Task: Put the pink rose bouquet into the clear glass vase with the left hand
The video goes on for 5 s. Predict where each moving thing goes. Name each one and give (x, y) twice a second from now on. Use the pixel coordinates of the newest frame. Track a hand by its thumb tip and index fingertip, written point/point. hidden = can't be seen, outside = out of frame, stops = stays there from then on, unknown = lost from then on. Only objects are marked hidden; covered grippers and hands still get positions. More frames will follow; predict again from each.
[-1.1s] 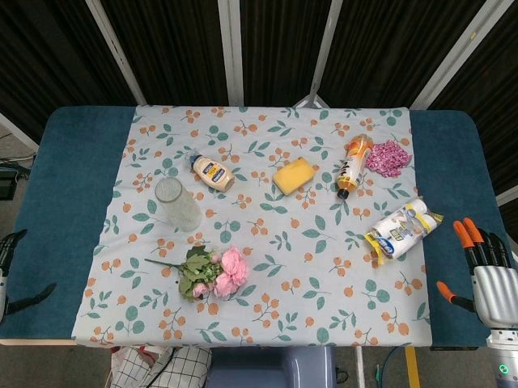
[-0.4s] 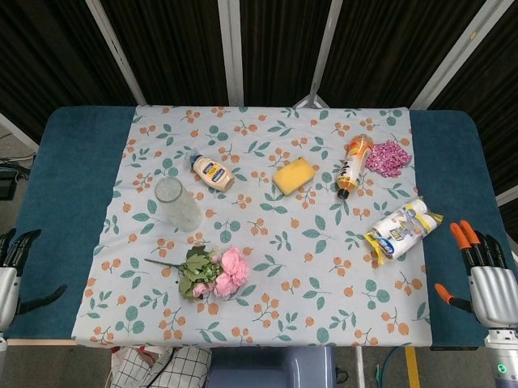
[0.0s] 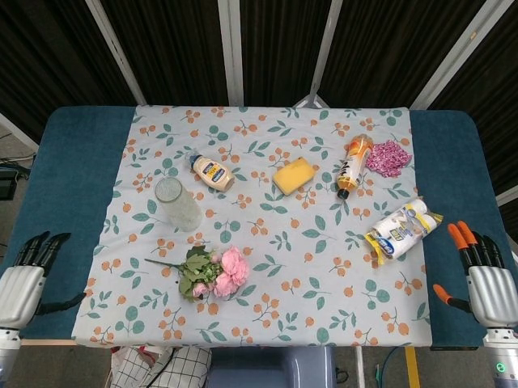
pink rose bouquet: (210, 272) (210, 272) (210, 272) (210, 272) (209, 272) (206, 268) (219, 256) (215, 213) (192, 161) (183, 146) (184, 152)
left robot hand: (85, 294)/(70, 234) (130, 297)/(134, 238) (169, 300)/(179, 246) (202, 296)/(211, 242) (210, 288)/(220, 254) (206, 280)/(217, 249) (211, 272)/(223, 235) (193, 237)/(202, 182) (168, 189)/(173, 120) (159, 170)/(165, 118) (161, 173)/(167, 127)
right robot hand: (435, 285)/(450, 226) (438, 285)/(454, 226) (440, 285)/(458, 225) (444, 283)/(464, 222) (447, 282)/(469, 221) (447, 282)/(469, 221) (443, 283)/(463, 222) (439, 284)/(456, 224) stops

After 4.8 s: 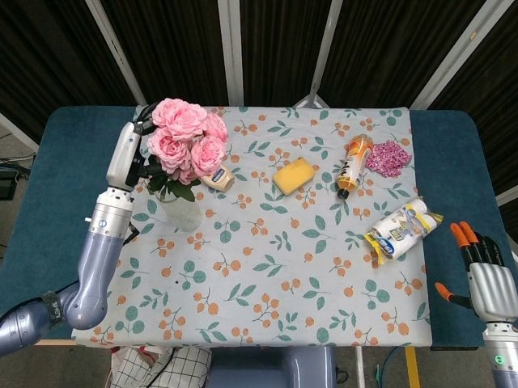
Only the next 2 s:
pink rose bouquet: (185, 149) (183, 156) (181, 175) (164, 195) (160, 199)
left robot hand: (161, 171)/(168, 122) (160, 177)/(166, 134) (156, 189)/(166, 134) (133, 200)/(130, 141) (89, 214)/(68, 159)

